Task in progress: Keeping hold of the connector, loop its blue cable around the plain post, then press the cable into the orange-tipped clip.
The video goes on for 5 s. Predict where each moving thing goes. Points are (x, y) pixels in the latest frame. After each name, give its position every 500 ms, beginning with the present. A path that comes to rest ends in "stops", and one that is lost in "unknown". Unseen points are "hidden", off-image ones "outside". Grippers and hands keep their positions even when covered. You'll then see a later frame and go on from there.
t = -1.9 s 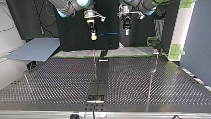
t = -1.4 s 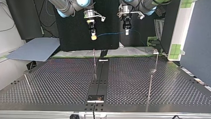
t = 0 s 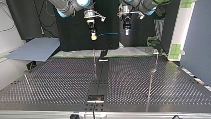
blue cable with connector: (123, 33) (123, 33) (123, 33) (123, 33) (123, 33) (123, 33) (123, 33) (123, 34) (123, 35) (125, 38) (124, 46)
robot's left gripper: (127, 34) (127, 34) (127, 34) (127, 34) (127, 34) (127, 34) (127, 34) (130, 34) (130, 36) (131, 38) (133, 47)
robot's right gripper: (94, 38) (94, 38) (94, 38) (94, 38) (94, 38) (94, 38) (94, 38) (94, 39) (95, 36) (96, 39) (97, 46)

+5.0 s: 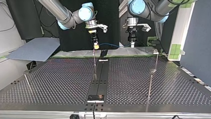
blue cable with connector: (124, 46) (126, 53) (130, 58) (134, 62) (138, 70) (142, 76) (145, 79) (145, 81) (145, 82) (144, 83) (143, 83)
robot's left gripper: (133, 47) (137, 54) (143, 59) (154, 63) (158, 71) (165, 82) (174, 89) (171, 92) (169, 91) (164, 89) (163, 87)
robot's right gripper: (97, 46) (95, 56) (96, 65) (99, 68) (101, 74) (101, 77) (105, 77) (109, 76) (109, 76) (108, 74) (109, 70)

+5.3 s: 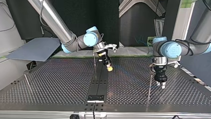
blue cable with connector: (143, 83) (142, 83) (141, 83) (140, 82) (138, 82) (136, 81) (135, 81) (134, 80) (133, 78) (133, 77) (133, 76)
robot's left gripper: (161, 87) (159, 83) (159, 82) stops
robot's right gripper: (110, 68) (111, 62) (111, 54) (108, 49) (103, 45) (99, 41) (97, 39) (94, 41) (91, 43) (87, 44) (82, 41)

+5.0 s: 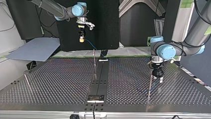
robot's left gripper: (159, 81) (158, 80) (158, 81) (158, 78) (163, 77) (160, 74) (159, 71) (160, 70) (155, 65) (155, 63) (156, 60)
robot's right gripper: (82, 40) (82, 36) (78, 38) (80, 38) stops

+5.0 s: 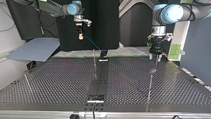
robot's left gripper: (156, 60) (161, 63) (166, 70) (170, 76) (166, 81) (170, 87) (160, 75) (159, 68) (160, 67) (163, 67) (149, 69)

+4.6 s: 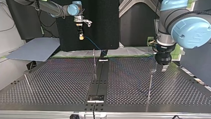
robot's left gripper: (162, 67) (146, 71) (132, 77) (131, 78) (135, 79) (130, 81) (135, 83) (137, 83) (136, 79) (135, 76) (132, 74)

